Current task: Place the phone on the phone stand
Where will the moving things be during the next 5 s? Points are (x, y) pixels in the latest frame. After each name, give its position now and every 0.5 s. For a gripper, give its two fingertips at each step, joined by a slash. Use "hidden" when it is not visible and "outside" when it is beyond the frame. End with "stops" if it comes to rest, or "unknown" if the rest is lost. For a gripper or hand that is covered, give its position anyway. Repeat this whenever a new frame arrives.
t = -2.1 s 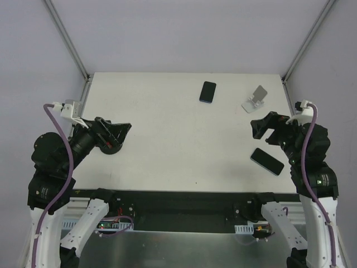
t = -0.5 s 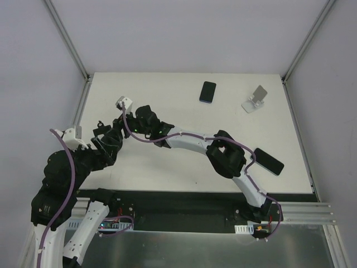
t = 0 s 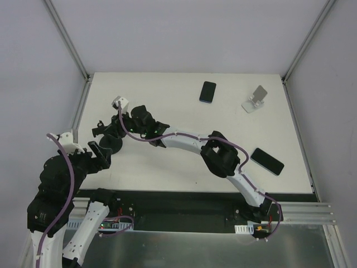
black round-base phone stand: (109, 139) (124, 138) (156, 125) stops
robot's left gripper: (93, 151)/(111, 148) (105, 141)/(124, 140) (130, 114)/(145, 115) (134, 121)/(149, 124) (135, 120)/(149, 123) (135, 119)/(149, 123) (135, 120)/(149, 123) (136, 120)/(150, 124) stops
robot's right gripper: (105, 131)/(107, 128) (123, 131)/(125, 129) (159, 114)/(160, 113) (161, 114)/(163, 112) (154, 119)/(168, 108) (183, 78)/(203, 79) (198, 86)/(214, 89) (199, 92)/(215, 95) (201, 95)/(217, 99) (200, 95)/(214, 99) (203, 96)/(212, 99)

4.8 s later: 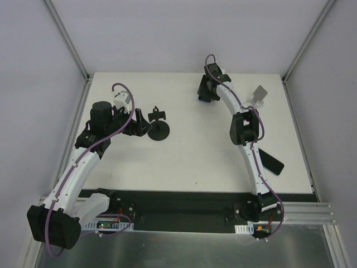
black phone with blue edge: (206, 92) (206, 92) (206, 92) (206, 92) (209, 93) (211, 93) (213, 94) stops
robot's right gripper: (202, 96)/(213, 99) (205, 101)/(214, 104) (201, 104)/(212, 107) (187, 82)/(190, 83) (190, 92)/(191, 93) (204, 99)/(207, 100) (204, 95)/(220, 93) (211, 93)/(226, 91) (209, 97)/(224, 96) stops

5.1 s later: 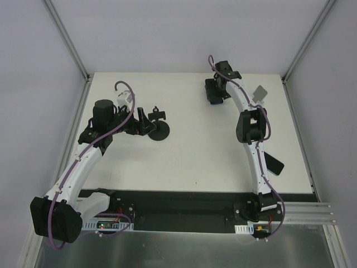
black phone with blue edge: (214, 94) (214, 94) (214, 94) (214, 100) (214, 100) (214, 100) (214, 100) (213, 100) (213, 100) (211, 117) (210, 136)
robot's right gripper: (210, 100)/(224, 99) (211, 101)/(223, 99) (211, 102)/(222, 100) (211, 113)/(214, 112) (208, 135)/(224, 130) (211, 103)/(227, 103) (209, 98)/(224, 99) (208, 104)/(224, 103) (211, 107)/(220, 106) (208, 127)/(219, 125) (203, 141)/(219, 137)

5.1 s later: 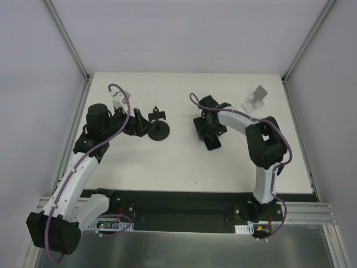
black phone with blue edge: (210, 138) (204, 140) (161, 158) (156, 160) (156, 160) (156, 161) (157, 163) (158, 167) stops
robot's left gripper: (141, 120)/(154, 123) (143, 124)/(154, 127) (144, 138)/(153, 139) (138, 148)/(151, 144) (142, 144)/(145, 142) (144, 151)/(150, 147) (148, 166)/(163, 161) (150, 160)/(168, 164) (150, 164)/(167, 172) (155, 166)/(164, 171) (156, 166)/(166, 172)
robot's right gripper: (203, 140)/(218, 135) (206, 136)/(213, 133) (206, 142)/(206, 142) (182, 156)/(194, 151) (183, 159)/(195, 155) (186, 160)/(198, 154) (187, 160)/(198, 154) (188, 159)/(200, 154) (188, 159)/(200, 155) (188, 161)/(201, 157) (188, 159)/(203, 160)

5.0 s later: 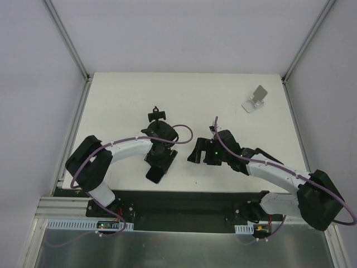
black phone with blue edge: (159, 169) (165, 161) (165, 159) (170, 164) (175, 169) (175, 172) (170, 168) (156, 158) (137, 153) (139, 141) (148, 137)
robot's left gripper: (156, 166)/(166, 172) (160, 159)/(171, 164) (161, 158)/(172, 163) (163, 155)/(176, 162) (173, 162)/(175, 166) (175, 170)/(176, 172) (176, 170)/(176, 170) (143, 151)/(145, 152) (128, 151)/(130, 152) (141, 139)/(142, 139) (148, 132)/(149, 133)
robot's right gripper: (188, 159)/(203, 161) (180, 154)/(189, 158) (169, 152)/(172, 153) (176, 150)/(176, 150) (181, 163)/(181, 162) (176, 167)/(175, 166) (175, 169)/(174, 165) (172, 142)/(182, 136) (160, 127)/(169, 127) (164, 124)/(171, 122) (164, 129)/(172, 123)

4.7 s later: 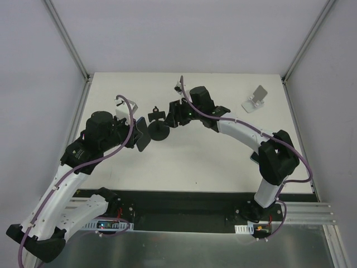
black phone with blue edge: (142, 134) (153, 140) (159, 143) (159, 143) (145, 137) (124, 138) (122, 143) (126, 144) (149, 137) (170, 130) (175, 131)
black round-base phone stand: (158, 125) (158, 125) (158, 125) (158, 125) (158, 125) (158, 125) (158, 125) (158, 125) (160, 135) (164, 142) (162, 145)
robot's left gripper: (142, 132)/(143, 133) (153, 135)/(154, 136) (161, 139)/(161, 140) (164, 137)/(164, 138) (146, 127)/(146, 127) (122, 134)/(123, 134) (123, 135)/(124, 135) (123, 137)/(124, 137) (150, 132)/(151, 133) (176, 125)/(176, 126) (180, 126)/(179, 127)
robot's right gripper: (164, 123)/(171, 120) (167, 145)/(171, 135) (160, 150)/(160, 149) (161, 152)/(160, 152) (159, 146)/(166, 136) (163, 116)/(174, 112) (163, 120)/(171, 116) (164, 115)/(168, 114) (168, 121)/(168, 121) (171, 130)/(171, 130) (169, 133)/(169, 133)

